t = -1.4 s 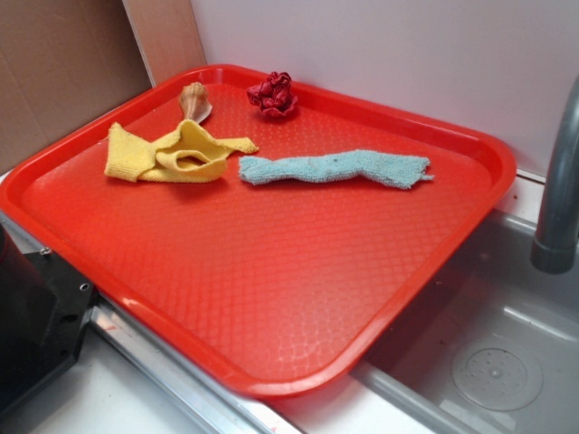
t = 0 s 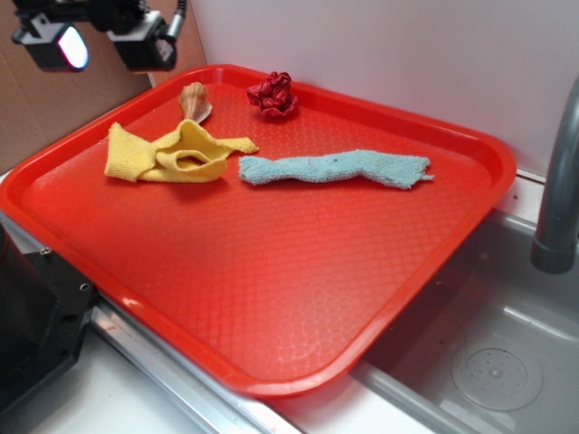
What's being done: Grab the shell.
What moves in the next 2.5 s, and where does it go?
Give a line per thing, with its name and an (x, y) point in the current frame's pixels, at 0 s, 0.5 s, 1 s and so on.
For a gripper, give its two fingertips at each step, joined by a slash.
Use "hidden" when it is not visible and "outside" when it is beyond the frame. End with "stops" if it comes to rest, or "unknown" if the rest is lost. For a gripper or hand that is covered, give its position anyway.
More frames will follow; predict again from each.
tan conch shell: (194, 103) (194, 103) (194, 103) (191, 105) (180, 97) (169, 76)
robot's right gripper: (79, 71)/(150, 69) (141, 92)/(203, 90) (175, 108)/(229, 107) (179, 112)/(219, 110) (175, 103)/(214, 108) (172, 84)/(211, 93)

